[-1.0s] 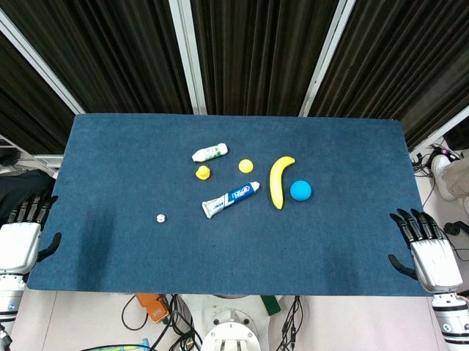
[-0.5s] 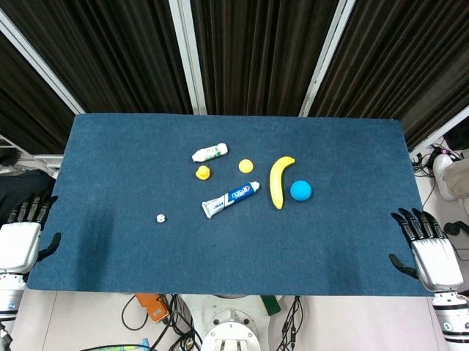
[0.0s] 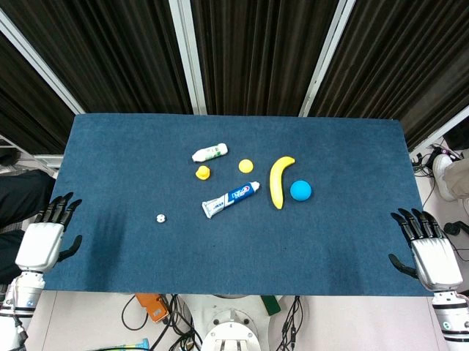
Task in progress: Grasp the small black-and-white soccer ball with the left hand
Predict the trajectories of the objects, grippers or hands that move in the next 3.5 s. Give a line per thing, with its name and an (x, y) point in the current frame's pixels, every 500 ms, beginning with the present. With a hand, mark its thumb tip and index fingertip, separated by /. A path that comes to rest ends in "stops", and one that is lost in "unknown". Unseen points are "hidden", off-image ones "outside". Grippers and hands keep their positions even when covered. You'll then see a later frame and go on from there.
left hand: (81, 236)/(81, 200) (134, 236)/(140, 208) (148, 223)/(154, 200) (156, 222)/(158, 206) (159, 225)/(161, 210) (161, 223)/(163, 213) stops

